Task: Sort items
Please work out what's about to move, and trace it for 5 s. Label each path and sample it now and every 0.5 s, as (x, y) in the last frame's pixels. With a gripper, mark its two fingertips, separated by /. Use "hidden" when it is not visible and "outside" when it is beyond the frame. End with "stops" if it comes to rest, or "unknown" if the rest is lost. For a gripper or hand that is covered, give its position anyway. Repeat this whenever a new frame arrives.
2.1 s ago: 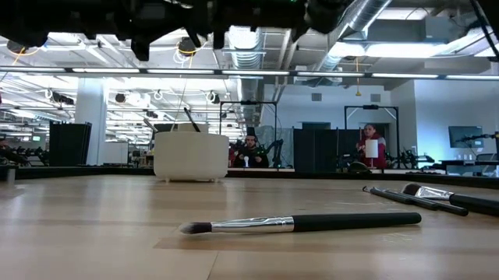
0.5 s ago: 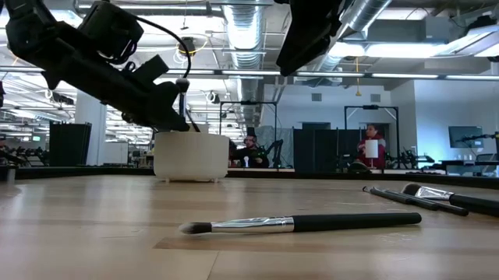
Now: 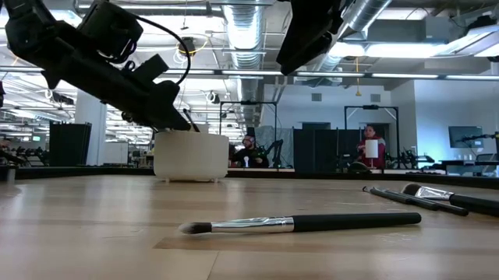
round-headed makeup brush: (175, 134) (171, 140) (172, 145) stops
tapered blending brush with silver ferrule: (301, 223) (301, 223) (301, 223) (301, 223) (301, 223) (301, 223) (301, 223) (267, 140) (235, 51) hidden hidden
robot's left gripper: (184, 128)/(189, 128) (184, 81)/(189, 77) (182, 64)/(186, 58) (182, 64)/(186, 58) (183, 62)/(187, 56) (184, 59)/(187, 52) (184, 59)/(187, 51) (189, 41)/(189, 30) (189, 31)/(187, 19) (188, 8)/outside (187, 1)/outside
robot's right gripper: (280, 63)/(283, 72) (280, 62)/(283, 72) (279, 61)/(287, 74) (296, 45)/(300, 64) outside/(328, 26) (349, 126)/(305, 147) (329, 257)/(299, 240) (262, 198)/(260, 198) (225, 44)/(225, 45) (220, 3)/(220, 5) (193, 2)/(194, 4)

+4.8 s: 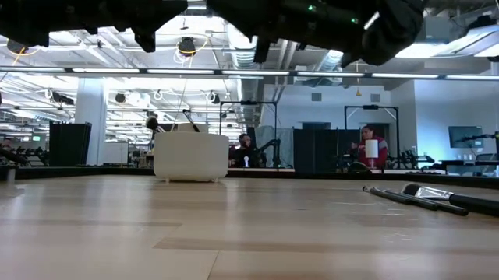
tapered blending brush with silver ferrule: hidden (181, 9) (178, 5) (183, 22) (192, 68) (200, 120) (209, 145) (211, 149) stops
robot's left gripper: (187, 4)/outside outside outside (188, 7)/(187, 6) (198, 66)/(198, 65) (199, 107)/(199, 107) (199, 109)/(203, 108) (207, 89)/(210, 86) (203, 43)/(204, 38) stops
robot's right gripper: outside/(208, 0) (180, 7)/(181, 10) outside/(182, 4) (205, 61)/(208, 72) (293, 147)/(298, 152) (289, 153)/(293, 157) (290, 153)/(294, 157) (348, 112)/(348, 116) (410, 135)/(412, 142) (430, 198)/(439, 199) (406, 160)/(416, 167)

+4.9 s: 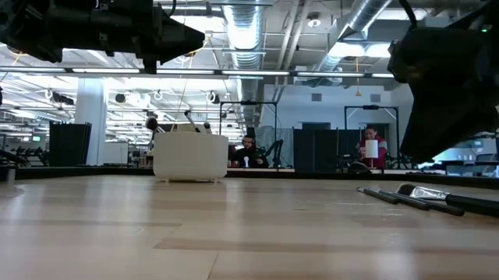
wide flat makeup brush: (454, 200) (455, 199) (462, 195) (462, 194) (462, 194) (462, 194) (433, 183) (405, 182) (398, 188) stops
small-tipped slim makeup brush: (378, 195) (376, 195) (374, 195) (374, 195) (374, 195) (374, 195) (374, 195) (373, 195) (371, 194) (371, 194) (333, 188)
thin black makeup brush: (427, 204) (424, 204) (420, 203) (423, 203) (420, 203) (420, 203) (417, 203) (419, 203) stops
robot's right gripper: (406, 155)/(415, 162) (404, 203)/(414, 205) (353, 128)/(353, 128) (381, 88)/(380, 94) (448, 172)/(430, 168) (428, 204)/(415, 195) (410, 196)/(409, 195) (322, 62)/(322, 62) (334, 110)/(335, 110) (356, 182)/(357, 175) (366, 198)/(367, 194)

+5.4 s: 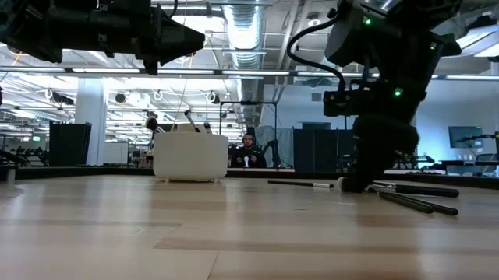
wide flat makeup brush: (398, 188) (311, 122) (237, 75) (220, 106) (204, 130) (194, 145) (192, 149) stops
robot's right gripper: (353, 194)/(353, 193) (259, 96)/(259, 96) (231, 51)/(231, 52) (209, 78)/(209, 78) (203, 109)/(204, 109) (196, 111)/(200, 113) (205, 99)/(209, 102) (279, 50)/(280, 53) (312, 132)/(314, 133) (310, 176)/(314, 175) (313, 183)/(317, 181)

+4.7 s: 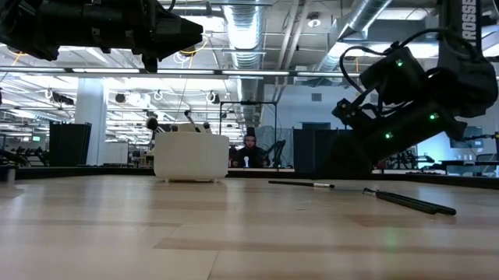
small-tipped slim makeup brush: (302, 184) (307, 183) (302, 184) (281, 184) (243, 163) (228, 148) (222, 133) (221, 128) (221, 129) (222, 97) hidden
robot's left gripper: (202, 37)/(203, 30) (202, 37)/(203, 30) (202, 37)/(203, 30) (206, 35)/(203, 28) (245, 88)/(244, 81) (233, 122)/(232, 119) (226, 135)/(225, 134) (226, 134)/(225, 133) (227, 133)/(226, 133) (229, 121)/(229, 121) outside
robot's right gripper: (309, 178)/(313, 176) (314, 186)/(318, 185) (319, 193)/(320, 193) (294, 185)/(295, 185) (259, 165)/(259, 165) (246, 149)/(246, 149) (242, 140)/(242, 140) (238, 131)/(238, 132) (238, 131)/(238, 132) (262, 55)/(262, 59) (315, 20)/(314, 24)

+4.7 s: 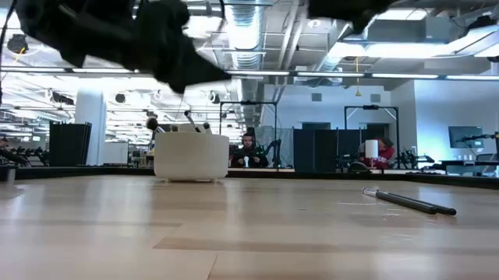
small-tipped slim makeup brush: (222, 75) hidden hidden hidden hidden (235, 3) (248, 28) (258, 69) (232, 106) (223, 127) (219, 138)
robot's left gripper: (231, 80)/(231, 79) outside outside outside outside outside (215, 30)/(218, 23) (215, 30)/(218, 23) (215, 33)/(218, 26) (214, 41)/(217, 33) (214, 42)/(217, 34)
robot's right gripper: (304, 9)/(304, 14) (292, 1)/(291, 7) outside outside outside outside (260, 10)/(261, 10) (263, 61)/(263, 61) (229, 98)/(230, 98) (219, 119)/(222, 119) (225, 100)/(231, 100)

